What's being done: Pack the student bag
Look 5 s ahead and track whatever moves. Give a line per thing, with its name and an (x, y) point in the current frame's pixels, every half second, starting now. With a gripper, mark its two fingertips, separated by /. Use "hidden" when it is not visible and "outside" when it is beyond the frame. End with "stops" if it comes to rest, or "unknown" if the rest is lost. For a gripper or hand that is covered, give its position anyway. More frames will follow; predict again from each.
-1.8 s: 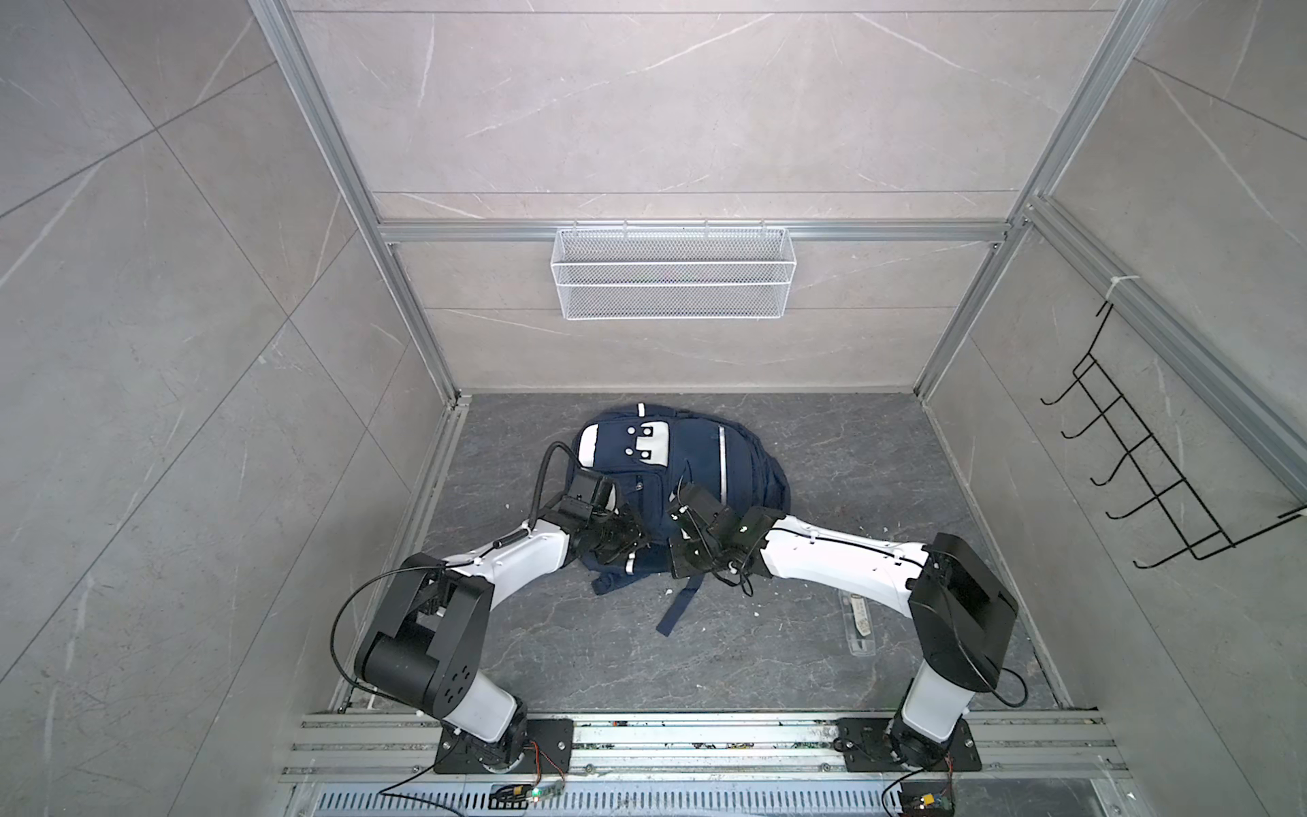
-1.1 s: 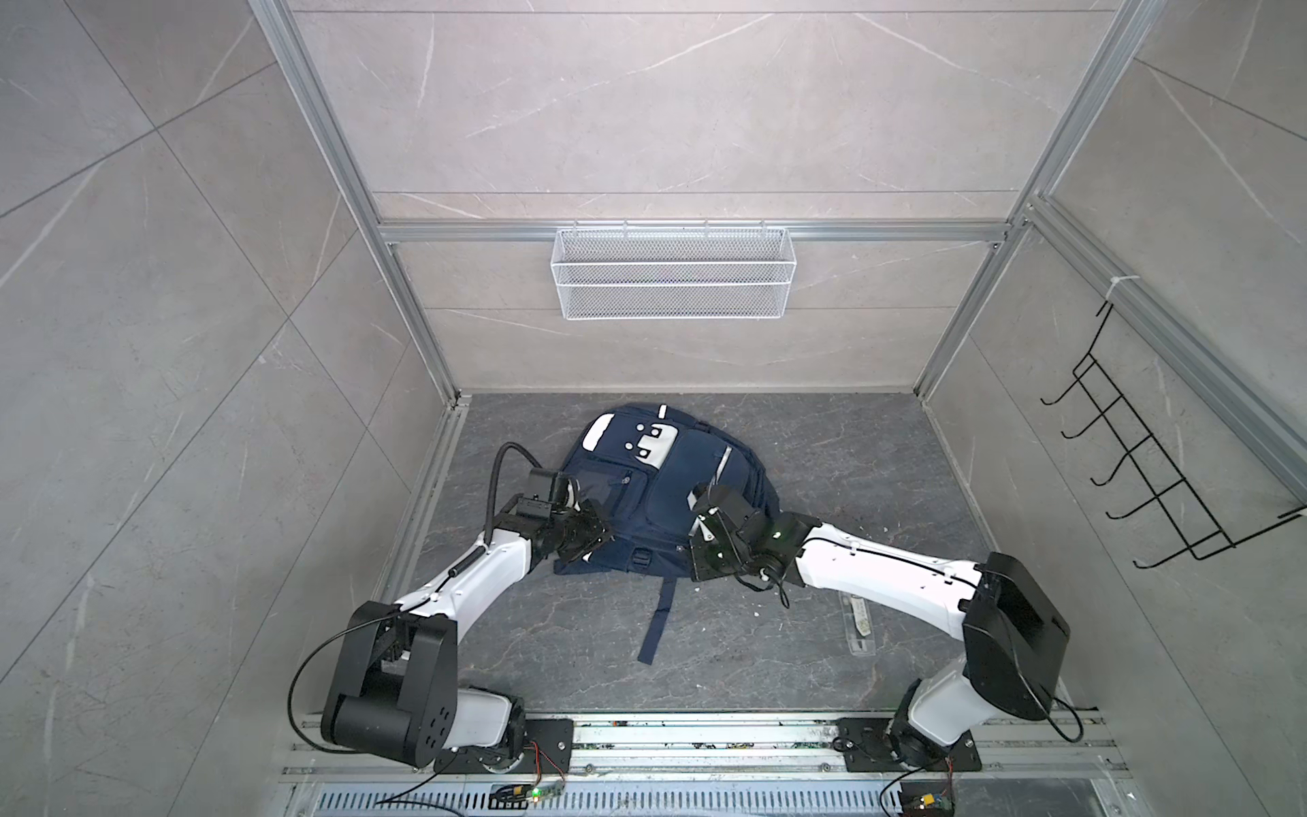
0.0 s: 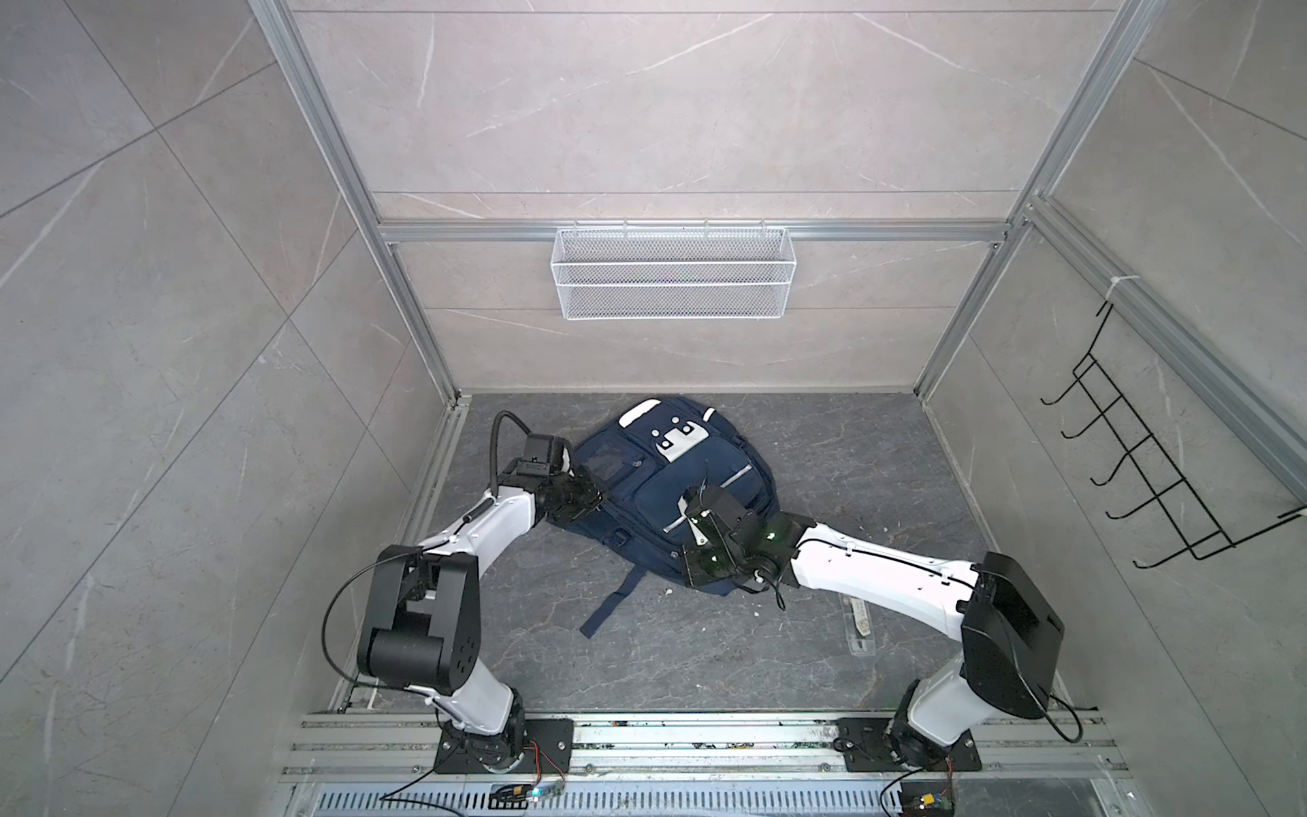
navy blue backpack: (670, 492) (670, 492) (670, 492) (666, 494) (662, 496) (663, 496) (687, 495) stops
robot's left gripper: (598, 503)/(609, 493) (612, 536)/(629, 526) (627, 537)/(643, 526) (647, 530)/(648, 530) (626, 525)/(627, 524) (618, 526)/(619, 525) (617, 492)/(628, 484) (609, 514)/(625, 504) (623, 542)/(643, 530) (633, 544)/(645, 535) (631, 529)/(632, 529)
robot's right gripper: (682, 566)/(685, 565) (673, 560)/(676, 559) (671, 561)/(674, 560) (672, 561)/(675, 560) (716, 552)/(718, 551) (717, 554)/(719, 553) (676, 564)/(678, 563) (666, 569)/(669, 568) (663, 561)/(666, 560) (664, 560)/(666, 559) (686, 566)/(688, 565)

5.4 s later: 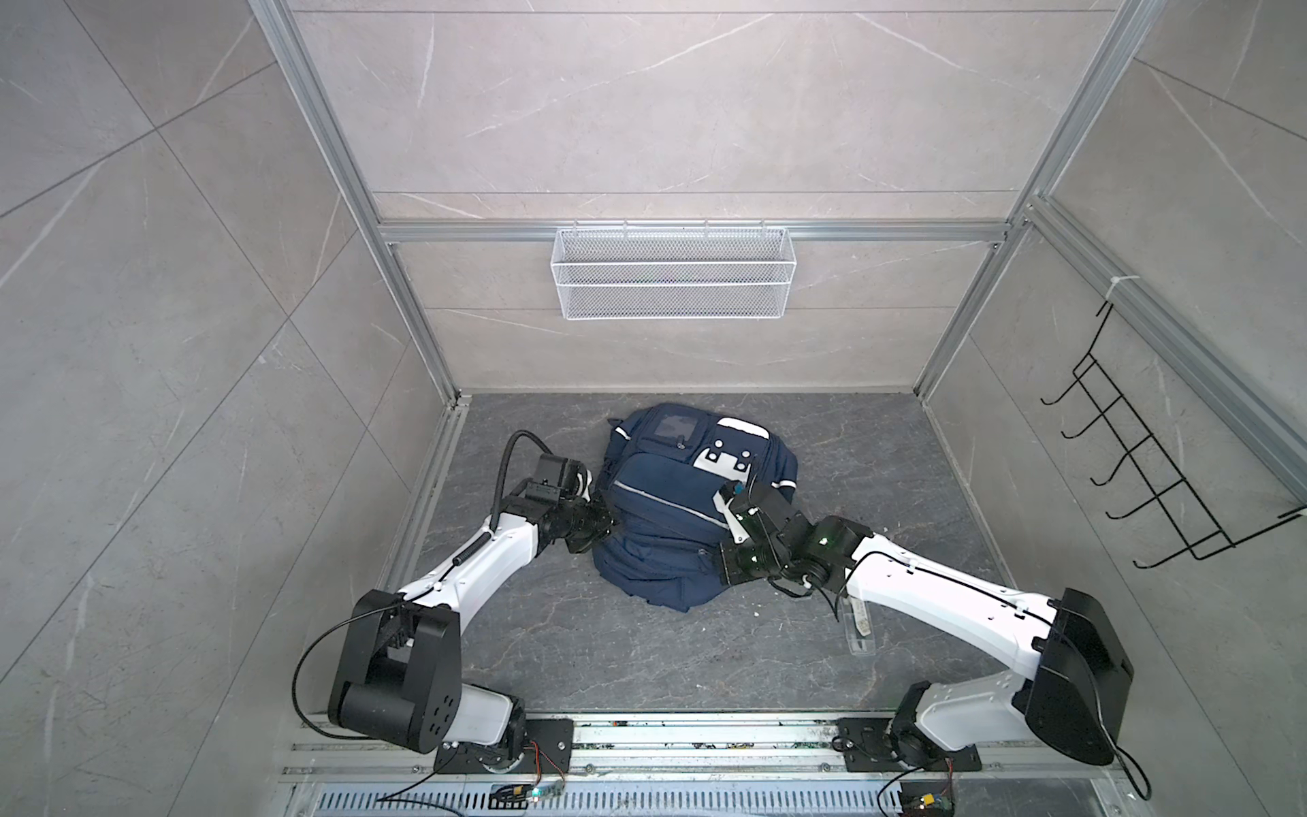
robot's left gripper: (620, 524)/(621, 524) (612, 499)/(624, 491) (618, 522)/(634, 510) (643, 538)/(659, 526) (651, 530)/(652, 529) (634, 525)/(635, 525) (632, 528)/(632, 528) stops
robot's right gripper: (715, 561)/(718, 560) (689, 560)/(692, 559) (678, 559)/(681, 558) (675, 559)/(678, 558) (680, 563)/(683, 562) (745, 538)/(748, 538) (758, 518)/(760, 519) (766, 525)/(784, 528) (723, 537)/(749, 536) (696, 531)/(724, 529) (681, 533)/(708, 530)

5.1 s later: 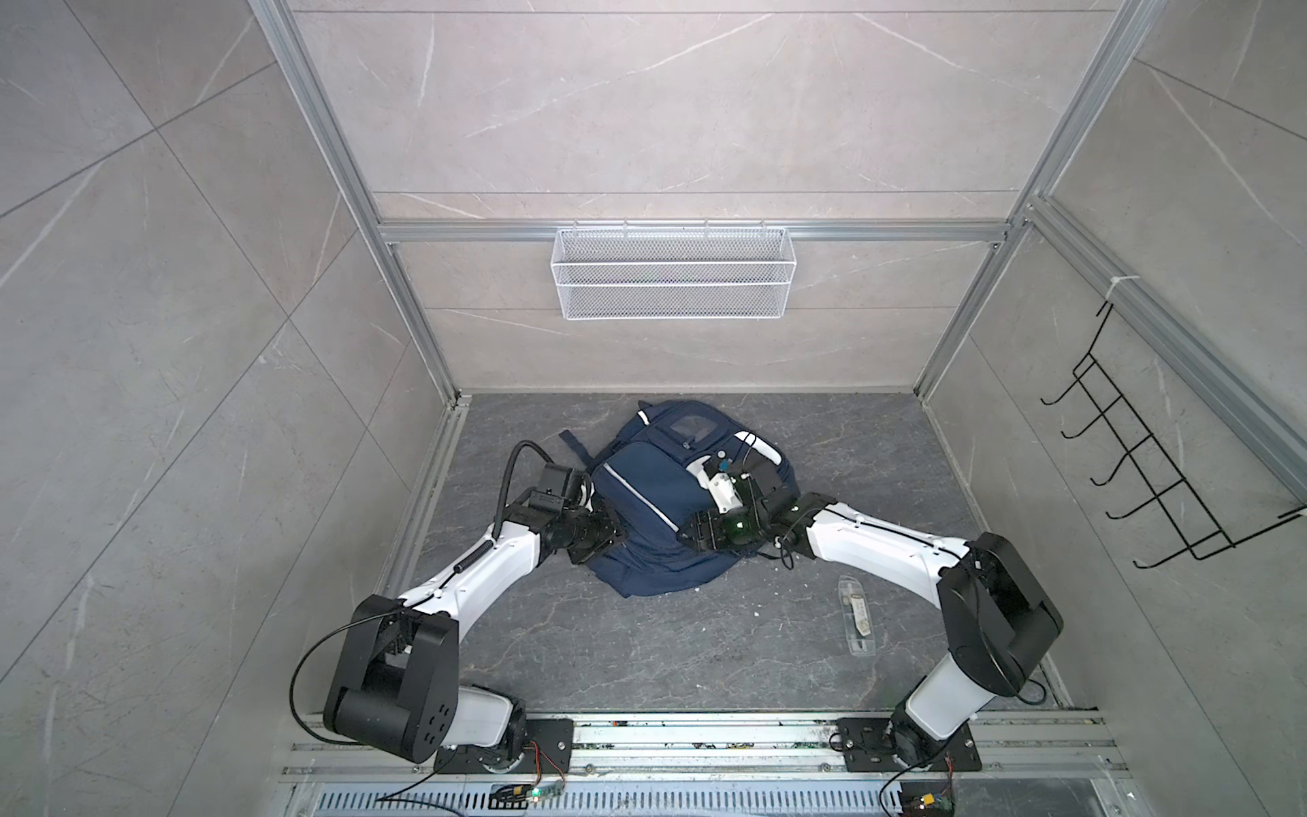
navy blue backpack: (684, 496) (684, 496) (685, 496) (686, 496) (688, 499) (692, 502) (693, 507) (693, 512) (700, 515) (708, 518) (694, 518)
robot's left gripper: (625, 537)/(625, 536) (624, 537)/(625, 536) (626, 538)/(627, 538) (627, 540)/(628, 539) (630, 541)/(631, 541) (639, 551)/(640, 551) (632, 552)/(648, 543) (617, 521)/(633, 513) (641, 516)/(656, 509) stops
robot's right gripper: (677, 538)/(703, 535) (688, 559)/(712, 551) (694, 562)/(713, 557) (691, 556)/(704, 553) (689, 563)/(692, 562) (656, 573)/(659, 571) (669, 567)/(672, 565) (712, 571)/(714, 570) (741, 573)/(744, 572) (725, 588)/(728, 587) (658, 571)/(660, 570)

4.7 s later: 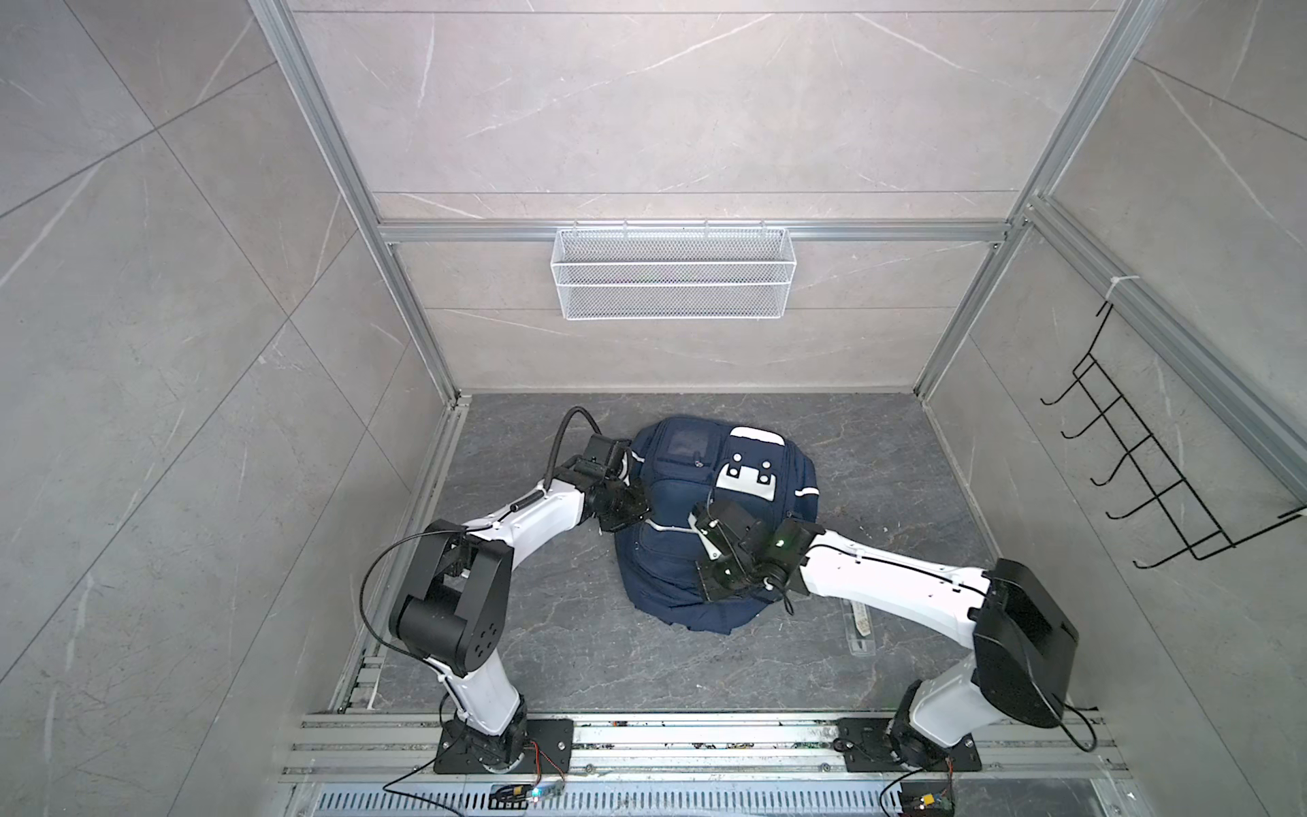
navy blue backpack: (711, 519) (680, 518) (664, 513) (671, 509) (675, 509) stops
robot's left gripper: (653, 514)/(654, 513) (625, 520)/(627, 519) (638, 543)/(639, 543) (650, 536)/(651, 535) (647, 538)/(653, 534) (616, 531)/(635, 521) (636, 520)/(651, 512) (654, 514)/(655, 514) stops
robot's right gripper: (698, 581)/(701, 580) (653, 572)/(655, 571) (694, 556)/(697, 556) (704, 563)/(707, 562) (677, 575)/(679, 575) (684, 565)/(687, 565) (705, 564)/(707, 563) (697, 576)/(700, 576) (660, 565)/(663, 565) (645, 558)/(657, 557) (694, 559)/(719, 559)

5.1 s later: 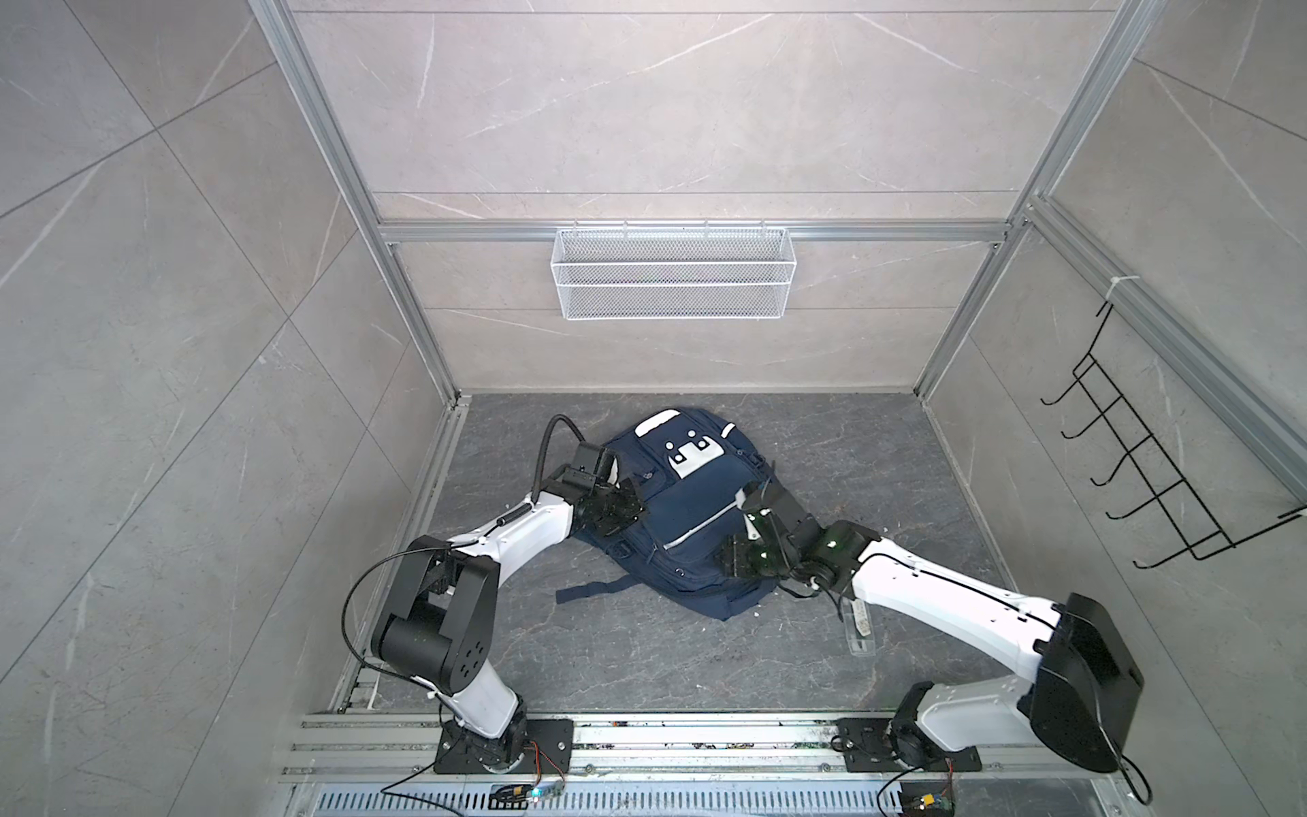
clear plastic pencil case: (858, 617) (858, 617) (858, 617) (858, 617) (839, 618) (822, 621) (808, 623) (796, 623) (796, 621) (801, 611) (786, 597)
robot's left gripper: (644, 511)/(645, 511) (632, 509)/(645, 502) (629, 493)/(648, 485) (626, 497)/(645, 489) (625, 500)/(644, 492) (649, 513)/(668, 507) (657, 518)/(677, 512) (666, 523)/(686, 518) (676, 526)/(696, 522) (679, 520)/(700, 517) (690, 521)/(712, 525)
robot's right gripper: (716, 557)/(741, 557) (796, 561)/(836, 570) (834, 591)/(877, 606) (832, 598)/(874, 617) (814, 601)/(854, 618) (798, 612)/(836, 623) (787, 622)/(819, 628) (781, 622)/(810, 629) (784, 620)/(807, 627) (796, 603)/(820, 609) (801, 583)/(822, 589)

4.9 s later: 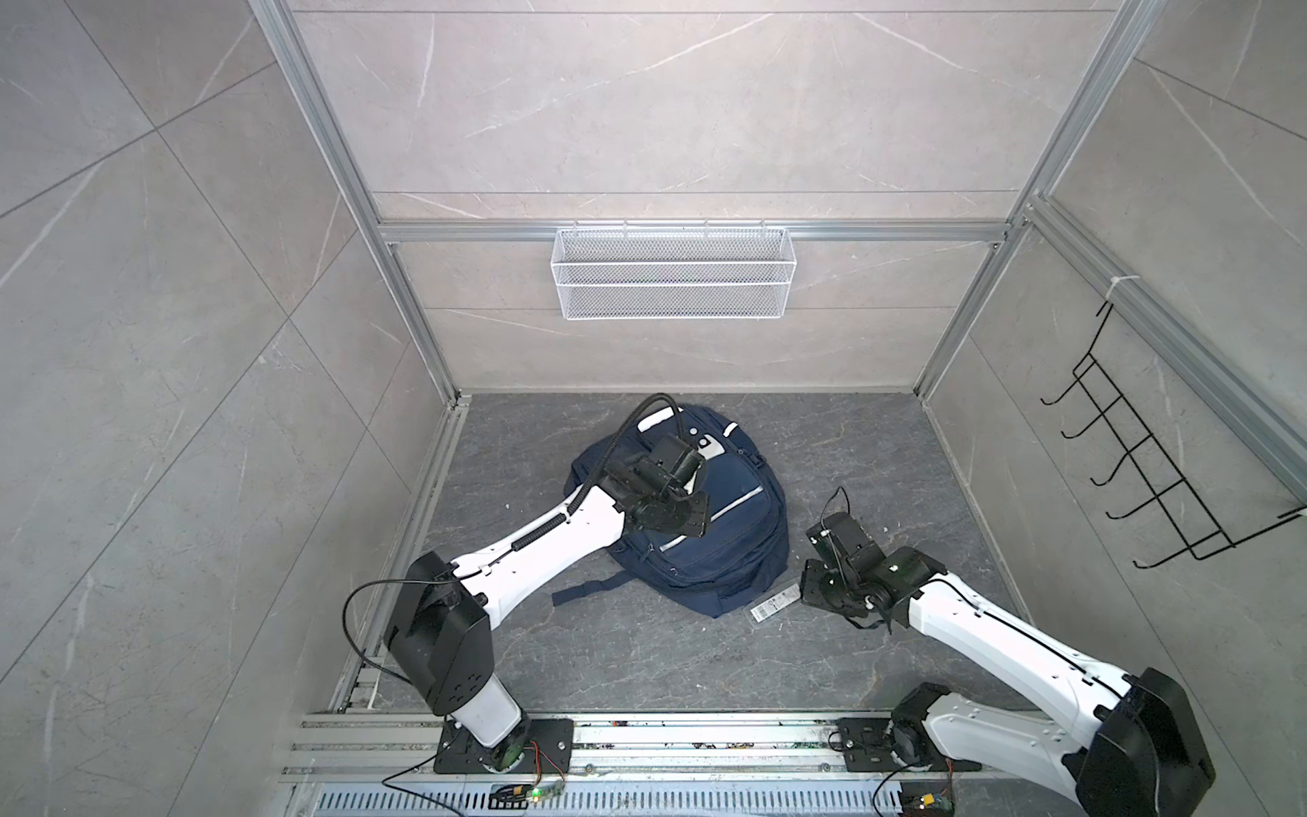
clear plastic pencil case: (786, 596) (784, 600) (779, 594) (776, 587) (792, 593) (798, 593) (794, 578) (779, 558) (775, 549) (777, 547) (758, 536)
robot's left gripper: (689, 519)/(710, 522) (689, 527)/(710, 532) (684, 533)/(705, 539) (682, 536)/(703, 541) (684, 536)/(705, 541) (685, 536)/(705, 541) (685, 535)/(706, 540) (695, 518)/(717, 525) (702, 528)/(722, 540) (709, 529)/(713, 532) (719, 501)/(720, 501)
robot's right gripper: (802, 587)/(823, 593) (777, 594)/(808, 606) (763, 590)/(795, 604) (762, 579)/(788, 588) (777, 589)/(807, 595) (782, 598)/(807, 600) (777, 572)/(801, 575) (764, 561)/(788, 564) (765, 551)/(786, 557) (764, 547)/(783, 553) (748, 539)/(764, 546)

